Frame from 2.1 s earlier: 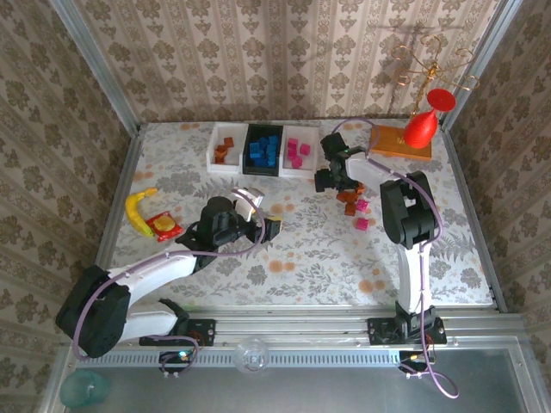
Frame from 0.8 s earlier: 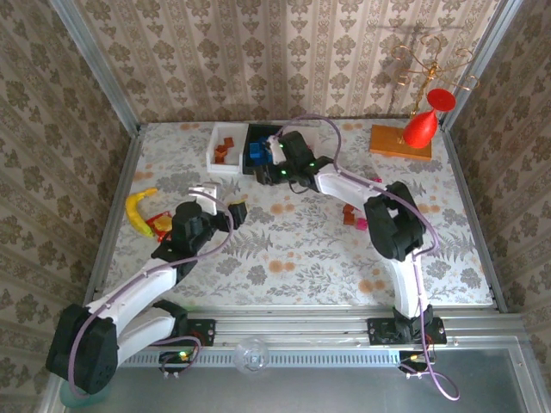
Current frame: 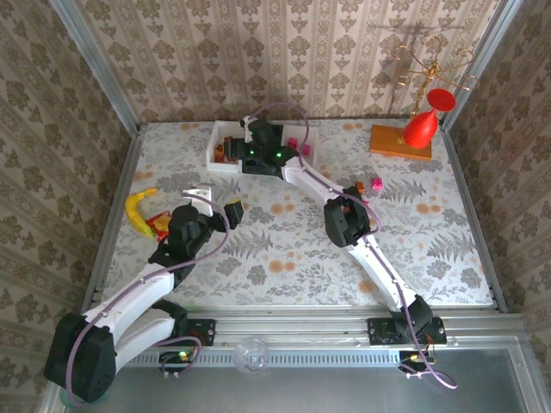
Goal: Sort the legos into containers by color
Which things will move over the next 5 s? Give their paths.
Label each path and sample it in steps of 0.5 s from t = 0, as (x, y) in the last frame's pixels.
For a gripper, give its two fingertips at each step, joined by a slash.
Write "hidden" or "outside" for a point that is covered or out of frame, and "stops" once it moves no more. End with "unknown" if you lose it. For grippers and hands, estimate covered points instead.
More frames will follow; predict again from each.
white bin with brown legos: (226, 146) (226, 146) (226, 146) (226, 146) (246, 152) stops
black bin with blue legos: (263, 150) (263, 150) (263, 150) (263, 150) (283, 155) stops
white bin with pink legos: (299, 152) (299, 152) (299, 152) (299, 152) (320, 156) stops
brown lego: (232, 156) (232, 157) hidden hidden hidden hidden hidden (251, 164) stops
brown lego: (359, 188) hidden hidden hidden hidden (358, 188) (357, 190) (356, 192) hidden hidden (259, 147)
robot's left gripper: (214, 197)/(238, 199) (227, 198)/(249, 203) (251, 170)/(270, 172) (274, 154)/(290, 155) (297, 157)/(311, 160) (288, 155)/(305, 159) (273, 177)/(289, 181) (252, 188)/(270, 191) (207, 199)/(228, 198) (202, 202)/(223, 201) (242, 204)/(259, 211)
robot's right gripper: (227, 145)/(243, 144) (293, 160)/(315, 157) (314, 174)/(335, 175) (324, 178)/(346, 180) (347, 181)/(369, 186) (347, 183)/(366, 185) (353, 188)/(363, 188) (348, 185)/(357, 185) (267, 154)/(275, 152) (243, 144)/(258, 142) (298, 159)/(319, 157)

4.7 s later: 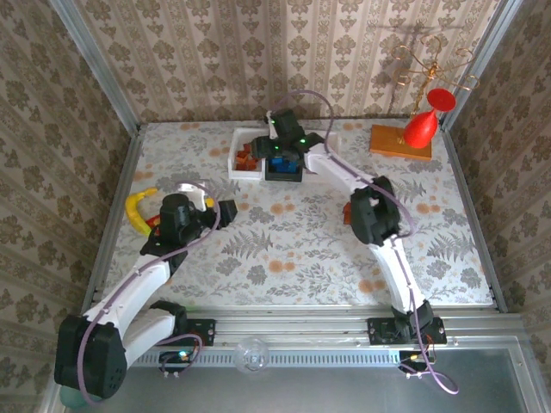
pink lego: hidden (375, 185) (375, 185) (374, 184) hidden hidden hidden (331, 149) stops
pink lego: hidden (362, 205) (362, 205) (362, 205) (362, 205) (362, 205) (362, 205) (362, 205) (365, 206) (351, 184) (337, 167)
robot's left gripper: (214, 200)/(234, 201) (263, 201)/(279, 210) (285, 201)/(300, 212) (283, 200)/(299, 211) (260, 198)/(278, 206) (259, 195)/(277, 204) (272, 205)/(288, 215) stops
robot's right gripper: (255, 148)/(272, 145) (345, 170)/(367, 172) (365, 182)/(385, 184) (370, 183)/(379, 185) (331, 153)/(341, 153) (317, 147)/(334, 147) (353, 191)/(374, 193) (358, 200)/(375, 203) (361, 201)/(372, 204) (355, 188)/(364, 190) (325, 144)/(336, 147)

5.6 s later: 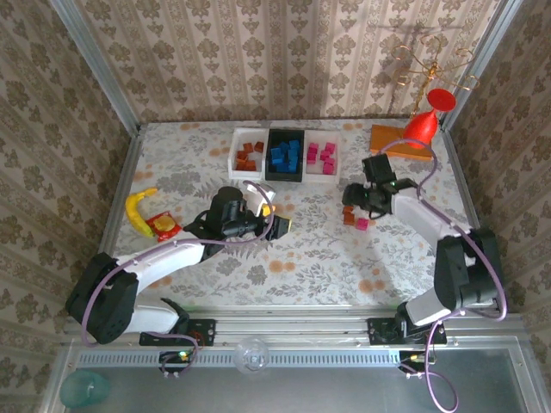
brown lego: (349, 207) (348, 206) (347, 205) (347, 204) (347, 204) (347, 204) (347, 204) (347, 204) (311, 189) hidden (256, 151)
pink lego: (362, 224) (361, 224) (360, 224) (360, 224) (313, 158) (313, 163) (313, 169) (313, 169) hidden hidden hidden
robot's left gripper: (275, 208)/(291, 220) (279, 208)/(294, 220) (279, 208)/(294, 220) (279, 208)/(294, 220) (277, 185)/(297, 194) (282, 179)/(302, 186) (275, 207)/(292, 218) (278, 212)/(293, 224) (252, 204)/(270, 211) (217, 198)/(238, 198) (216, 197)/(237, 198)
robot's right gripper: (349, 198)/(369, 202) (358, 229)/(377, 232) (354, 223)/(369, 226) (354, 206)/(362, 208) (323, 154)/(330, 156) (323, 152)/(340, 158) (338, 199)/(359, 202) (339, 200)/(351, 200) (314, 195)/(323, 195) (259, 156)/(267, 156) (247, 140)/(261, 140)

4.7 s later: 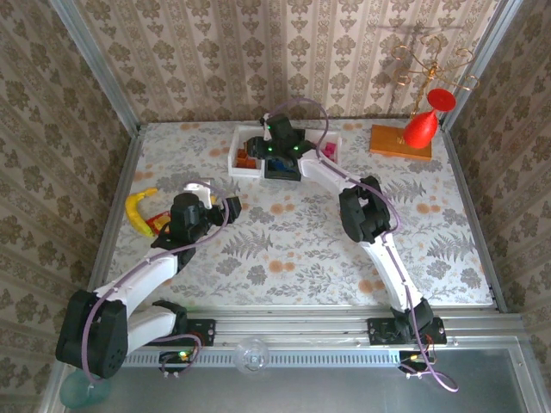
brown lego: hidden (345, 215) (345, 215) (345, 215) hidden hidden (345, 216) hidden hidden hidden (256, 157)
robot's left gripper: (215, 197)/(236, 197) (220, 198)/(241, 200) (247, 205)/(265, 211) (252, 206)/(271, 214) (252, 205)/(271, 213) (254, 208)/(272, 215) (253, 208)/(272, 216) (250, 207)/(269, 214) (217, 201)/(239, 203) (215, 200)/(237, 202) (209, 199)/(233, 202)
robot's right gripper: (250, 146)/(259, 146) (257, 149)/(273, 149) (315, 182)/(337, 180) (333, 200)/(357, 200) (338, 213)/(362, 214) (338, 229)/(363, 228) (338, 219)/(359, 217) (334, 218)/(343, 216) (269, 168)/(276, 168) (242, 138)/(256, 138) (286, 155)/(311, 150)

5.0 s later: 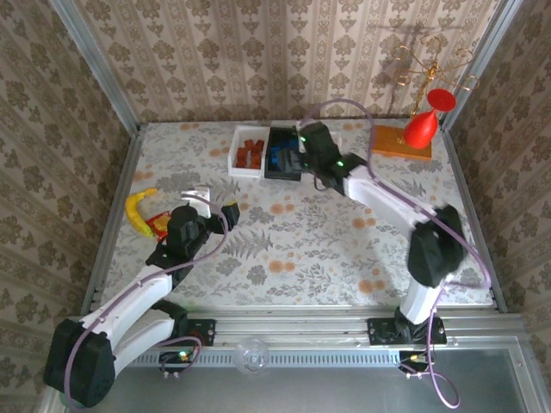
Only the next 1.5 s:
robot's left gripper: (210, 199)/(234, 201) (181, 198)/(213, 198) (155, 205)/(187, 202) (164, 200)/(194, 199)
robot's right gripper: (284, 155)/(309, 150) (368, 188)/(402, 190) (371, 202)/(403, 202) (360, 193)/(391, 189)

